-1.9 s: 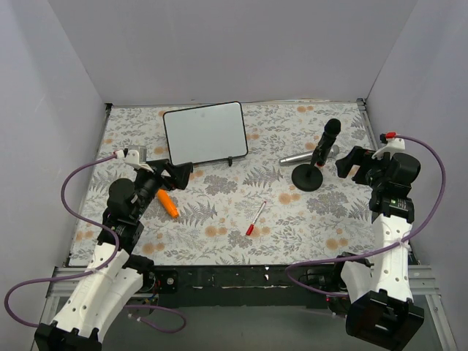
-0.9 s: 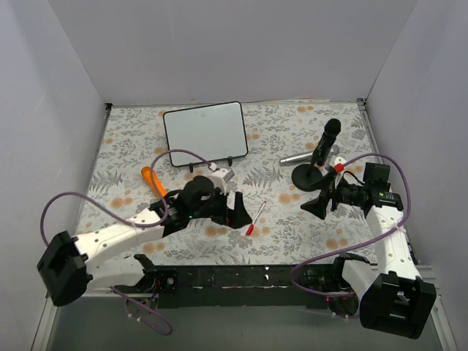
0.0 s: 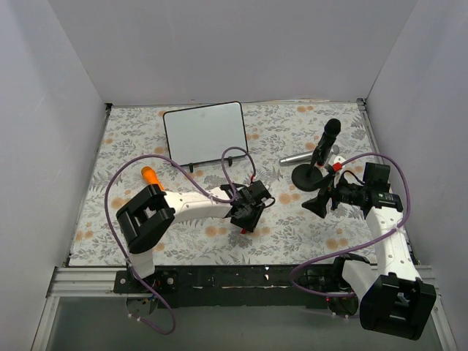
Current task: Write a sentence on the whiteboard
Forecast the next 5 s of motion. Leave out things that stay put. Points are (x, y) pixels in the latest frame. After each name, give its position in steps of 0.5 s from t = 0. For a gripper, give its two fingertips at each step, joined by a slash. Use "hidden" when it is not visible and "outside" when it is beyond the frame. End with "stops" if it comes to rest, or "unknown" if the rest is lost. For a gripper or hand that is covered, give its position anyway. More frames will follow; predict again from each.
white marker pen: (253, 215) (253, 215) (254, 213) (262, 205) (274, 200) (283, 202) (286, 204) (288, 213) stops
red marker cap: (245, 230) (245, 230) hidden hidden hidden (272, 216) (272, 218) (273, 224) stops
robot's left gripper: (243, 226)/(250, 230) (243, 228)/(248, 231) (244, 229)/(246, 230) (247, 217)/(249, 219) (263, 216)/(265, 218) (268, 218)/(270, 220) (261, 212)/(274, 224) (255, 209)/(263, 229) (275, 220)/(278, 236) (278, 229)/(278, 232) (275, 229)/(276, 231)
robot's right gripper: (302, 203)/(313, 185) (302, 203)/(313, 185) (302, 203)/(312, 185) (286, 211)/(290, 197) (278, 208)/(281, 199) (277, 207)/(278, 202) (278, 204)/(278, 203) (282, 210)/(282, 208) (283, 214)/(282, 212) (282, 215)/(281, 213) (281, 221)/(279, 215)

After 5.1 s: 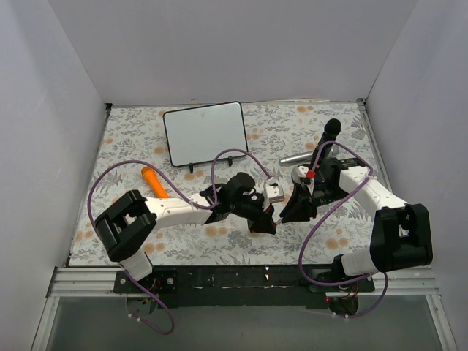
white marker pen: (289, 214) (287, 213) (287, 213) (284, 212) (286, 208) (289, 204) (290, 203) (290, 204) stops
red marker cap: (273, 224) (272, 224) (268, 224) (250, 225) hidden hidden (173, 187) stops
robot's left gripper: (275, 230)/(276, 232) (274, 228)/(275, 231) (273, 226)/(273, 228) (249, 227)/(250, 230) (211, 189)/(214, 189) (176, 183)/(178, 182) (167, 186)/(174, 183) (169, 164)/(188, 157) (162, 140)/(170, 131) (169, 142)/(176, 135) (177, 137)/(179, 135)
robot's right gripper: (281, 220)/(279, 216) (280, 219)/(279, 215) (280, 215)/(280, 214) (284, 211)/(284, 210) (287, 205)/(287, 204) stops

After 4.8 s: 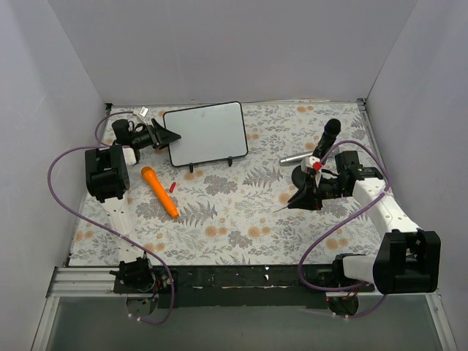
black-framed whiteboard: (205, 134) (206, 133) (203, 124) (207, 120) (214, 150) (226, 178) (240, 190) (249, 194) (256, 194) (253, 190) (250, 187)
white marker pen: (288, 207) (288, 207) (288, 207) (288, 207) (295, 197) (298, 193) (297, 194) (296, 194) (294, 192) (273, 183) (259, 178)
robot's left gripper: (177, 141)/(180, 137) (178, 133)/(178, 133) (175, 125)/(175, 125) (176, 119)/(176, 119) (183, 149)/(184, 149) (195, 180)/(195, 180) (208, 195)/(209, 195) (218, 191)/(219, 191) (229, 193)/(229, 193) (226, 194)/(227, 194) (225, 191)/(226, 191)
robot's right gripper: (287, 204)/(287, 203) (287, 204)/(287, 203) (288, 204)/(288, 203) (288, 204)/(288, 203) (293, 198)/(293, 196) (299, 192)/(299, 190) (296, 191)/(296, 189) (297, 193)/(298, 191) (292, 191)/(292, 189) (260, 185)/(260, 183) (255, 174)/(255, 172)

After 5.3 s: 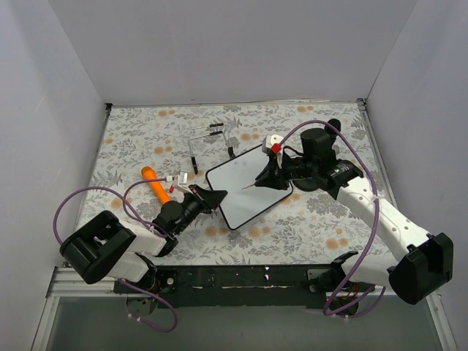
white marker pen: (257, 184) (257, 183) (257, 180) (256, 176) (255, 176) (254, 177) (254, 178) (254, 178) (254, 179) (254, 179) (249, 176)
robot's right gripper: (254, 182)/(255, 180) (256, 182)/(256, 181) (254, 177)/(254, 175) (252, 174)/(252, 173) (252, 174)/(252, 173) (252, 175)/(252, 173) (252, 177)/(252, 176) (252, 177)/(252, 176) (252, 178)/(252, 176) (252, 178)/(252, 176) (244, 176)/(244, 174)

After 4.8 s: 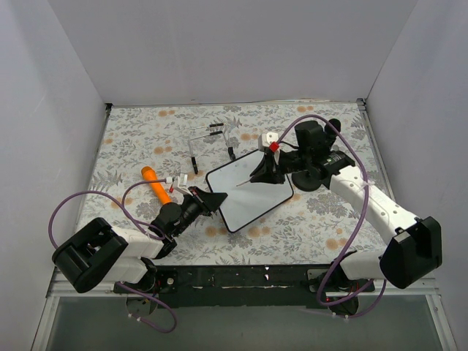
white marker pen: (252, 180) (243, 170) (241, 173) (242, 179) (237, 176) (236, 173) (239, 172) (243, 173) (242, 177) (237, 175) (236, 171)
robot's right gripper: (249, 178)/(249, 177) (240, 169)/(240, 167) (237, 171)/(237, 170) (240, 178)/(240, 176) (234, 175)/(234, 173) (233, 171)/(234, 170) (232, 173)/(233, 172) (242, 171)/(242, 170) (242, 175)/(241, 173) (235, 173)/(235, 171) (234, 169)/(234, 168)

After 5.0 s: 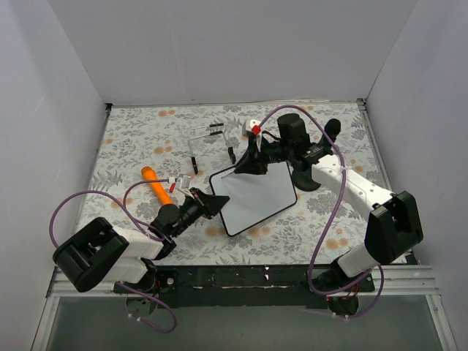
white marker pen: (236, 171) (237, 173) (239, 179) (240, 181) (240, 177) (242, 170) (244, 174) (247, 183) (250, 178) stops
robot's right gripper: (234, 169)/(234, 168) (235, 172)/(235, 170) (239, 184)/(239, 183) (238, 179)/(238, 178) (242, 174)/(242, 172) (241, 167)/(242, 166) (241, 170)/(242, 169) (246, 184)/(246, 183) (249, 176)/(249, 175) stops

